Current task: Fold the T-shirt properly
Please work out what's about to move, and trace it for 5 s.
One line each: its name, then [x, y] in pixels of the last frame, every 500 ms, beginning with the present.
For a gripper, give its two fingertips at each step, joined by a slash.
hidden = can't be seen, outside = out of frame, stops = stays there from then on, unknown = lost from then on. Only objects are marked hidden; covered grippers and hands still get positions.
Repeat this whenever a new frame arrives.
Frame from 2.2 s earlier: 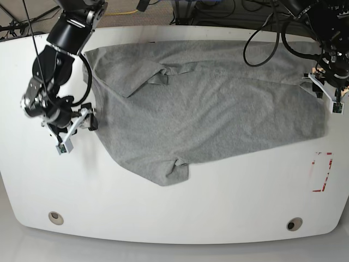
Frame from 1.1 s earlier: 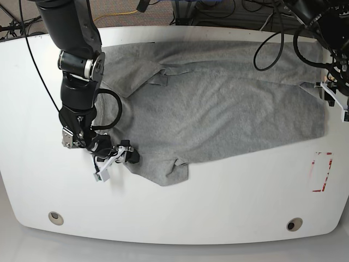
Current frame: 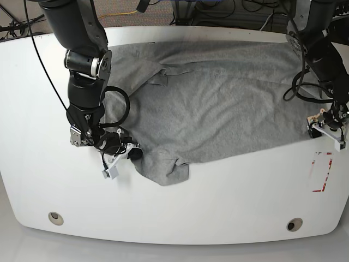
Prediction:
grey T-shirt: [200, 102] [199, 102] [199, 107] [198, 110] [194, 97] [191, 85] [191, 85] [191, 85] [193, 85] [195, 84] [196, 83]
robot's left gripper: [332, 136]/[315, 141] [321, 141]/[307, 145] [318, 152]/[317, 152] [320, 158]/[319, 158] [321, 131]/[320, 131] [321, 100]/[311, 97] [330, 120]/[312, 113] [307, 118]/[289, 110] [310, 100]/[293, 92] stops
robot's right gripper: [139, 158]/[138, 158] [138, 158]/[137, 158] [126, 169]/[125, 169] [104, 162]/[103, 163] [95, 123]/[95, 123] [105, 90]/[92, 95] [99, 116]/[78, 122] [140, 123]/[125, 128] [148, 123]/[133, 129] [146, 125]/[146, 126] [129, 110]/[128, 110]

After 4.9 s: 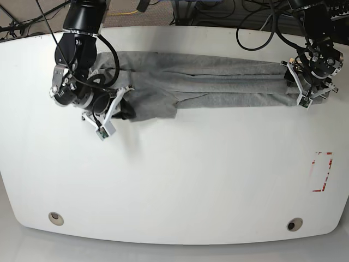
grey T-shirt: [195, 83] [197, 81] [196, 81] [196, 81] [197, 81] [198, 81] [193, 81] [180, 80] [176, 81] [174, 81] [172, 81]
robot's left gripper: [309, 100]/[292, 92] [306, 97]/[290, 90] [306, 122]/[288, 114] [333, 102]/[317, 103] [335, 86]/[320, 90] [321, 91]/[307, 93] [317, 106]/[315, 105] [241, 103]/[238, 101] [214, 99]/[207, 91] [207, 107]/[196, 91] [266, 118]/[254, 108]
robot's right gripper: [133, 119]/[132, 120] [111, 91]/[110, 92] [100, 88]/[81, 96] [133, 83]/[119, 86] [143, 86]/[129, 90] [143, 86]/[129, 89] [138, 86]/[131, 88] [136, 86]/[130, 88] [137, 87]/[130, 89] [134, 89]/[127, 91] [100, 102]/[93, 103]

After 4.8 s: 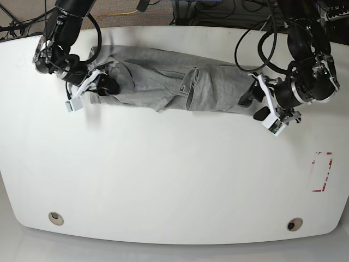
grey T-shirt: [172, 81] [172, 81] [172, 81] [173, 82] [164, 91] [168, 97] [175, 103] [174, 106] stops
robot's left gripper: [254, 122]/[241, 111] [257, 107]/[252, 104] [256, 95]/[253, 93] [252, 91]/[249, 89] [235, 95]/[232, 93] [209, 91]/[205, 89] [197, 93]/[194, 91] [197, 95]/[194, 93] [272, 110]/[269, 108] [302, 106]/[298, 105] [281, 104]/[277, 103]
robot's right gripper: [115, 96]/[108, 97] [86, 96]/[71, 95] [94, 85]/[81, 82] [119, 82]/[111, 81] [100, 97]/[99, 97] [116, 107]/[115, 108] [163, 116]/[161, 117] [187, 113]/[170, 125] [195, 118]/[177, 131] [207, 99]/[196, 108] [220, 106]/[216, 109]

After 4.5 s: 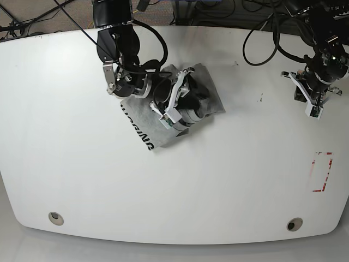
grey T-shirt: [172, 106] [172, 106] [172, 106] [172, 106] [177, 103] [188, 105] [203, 108] [205, 109] [216, 114] [224, 117] [226, 117]
robot's left gripper: [302, 106]/[298, 105] [281, 104]/[277, 103] [213, 93]/[210, 90] [164, 107]/[162, 104] [193, 106]/[191, 103] [214, 122]/[211, 119] [235, 163]/[232, 159] [219, 115]/[217, 112] [228, 117]/[225, 114] [252, 150]/[249, 147] [239, 148]/[222, 142]
robot's right gripper: [207, 99]/[196, 108] [220, 106]/[216, 109] [163, 136]/[158, 138] [145, 152]/[141, 154] [155, 137]/[150, 140] [157, 124]/[153, 127] [160, 117]/[156, 121] [167, 132]/[162, 135] [168, 112]/[164, 115] [195, 92]/[191, 95] [165, 102]/[161, 106]

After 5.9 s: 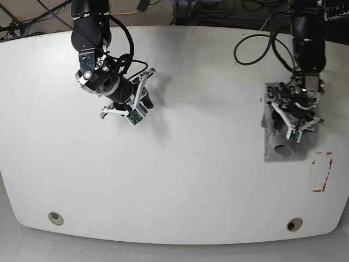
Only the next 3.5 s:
grey T-shirt: [291, 122] [333, 106] [345, 100] stops
robot's left gripper: [292, 133]/[277, 128] outside/[336, 107] [330, 146]/[314, 140] [287, 121]/[269, 120] [278, 49]/[258, 47] outside outside outside
robot's right gripper: [150, 109]/[146, 112] [148, 108]/[143, 111] [144, 117]/[139, 121] [111, 117]/[106, 119] [96, 60]/[91, 62] outside/[110, 1] outside outside

